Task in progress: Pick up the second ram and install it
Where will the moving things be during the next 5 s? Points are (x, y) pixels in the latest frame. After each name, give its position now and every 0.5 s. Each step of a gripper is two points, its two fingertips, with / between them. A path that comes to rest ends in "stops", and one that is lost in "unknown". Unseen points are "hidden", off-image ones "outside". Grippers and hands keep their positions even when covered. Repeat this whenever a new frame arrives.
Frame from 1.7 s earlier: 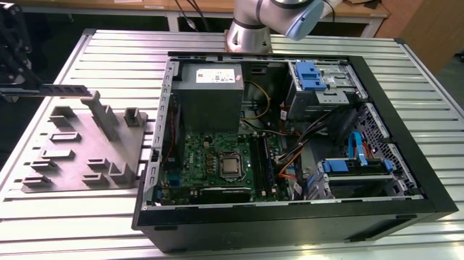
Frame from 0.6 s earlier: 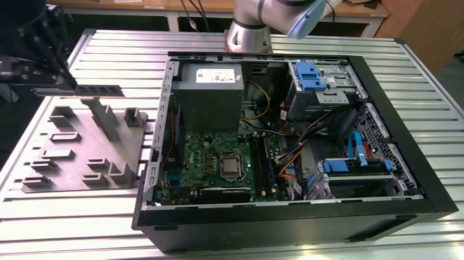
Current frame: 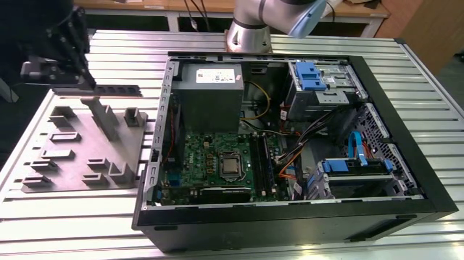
RAM stick: (97, 91) (112, 90) (127, 90) (141, 90) (157, 90) (173, 90) (187, 90) (200, 90) (214, 90) (228, 90) (233, 92)
gripper: (86, 86)/(86, 87) (102, 86)/(102, 87) (118, 86)/(118, 87) (134, 86)/(134, 87) (149, 86)/(149, 87) (164, 86)/(164, 87) (180, 86)/(180, 87) (195, 86)/(195, 87) (209, 86)/(209, 87) (224, 87)/(224, 87) (229, 87)/(229, 87)

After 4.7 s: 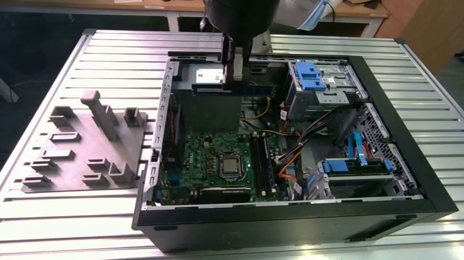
RAM stick: (233, 90) (233, 94) (233, 97) (233, 101) (233, 104) (233, 106) (232, 109) (231, 111) (233, 114) (234, 116) (234, 118)
gripper: (229, 87)/(229, 87) (229, 87)/(229, 87) (229, 91)/(229, 91) (229, 96)/(229, 97) (229, 101)/(229, 102) (229, 105)/(229, 105) (228, 108)/(228, 109) (227, 109)/(227, 110) (230, 110)/(230, 110) (230, 113)/(230, 114) (230, 115)/(230, 116)

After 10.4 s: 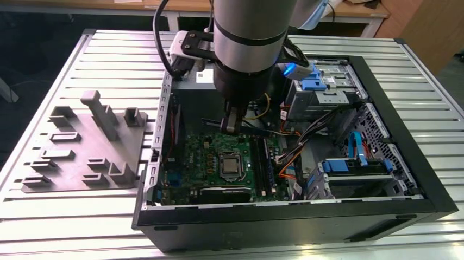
RAM stick: (236, 128) (237, 128) (239, 129) (240, 130) (241, 131) (242, 132) (243, 133) (244, 134) (245, 136) (246, 137) (248, 139)
gripper: (233, 125)/(233, 126) (235, 125)/(235, 126) (236, 126)/(236, 126) (238, 126)/(237, 127) (239, 127)/(239, 127) (241, 128)/(240, 128) (242, 128)/(241, 129) (243, 129)/(243, 129) (245, 130)/(244, 130) stops

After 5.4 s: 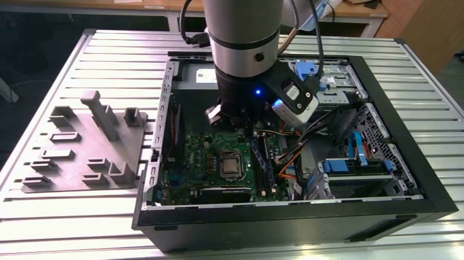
RAM stick: (249, 139) (249, 141) (249, 142) (249, 143) (249, 143) (250, 144) (252, 145) (254, 146) (257, 147) stops
gripper: (248, 133)/(247, 133) (249, 134)/(248, 134) (250, 135)/(249, 135) (250, 136)/(250, 136) (251, 137)/(250, 137) (250, 138)/(249, 138) (249, 139)/(248, 139) (251, 140)/(250, 140) (254, 141)/(253, 141) stops

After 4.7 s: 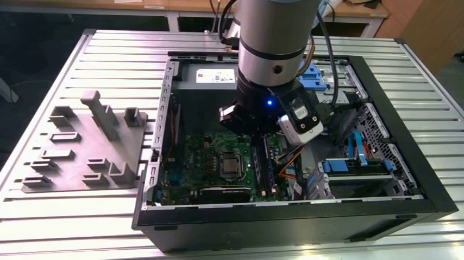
RAM stick: (257, 148) (258, 148) (258, 149) (259, 149) (260, 150) (261, 151) (263, 153) (264, 154) (263, 157) (263, 159) (262, 160)
gripper: (254, 142)/(253, 142) (255, 142)/(254, 142) (256, 142)/(256, 142) (256, 142)/(256, 142) (258, 142)/(257, 142) (259, 142)/(258, 142) (261, 143)/(261, 143) (261, 144)/(261, 144) (261, 146)/(260, 146) stops

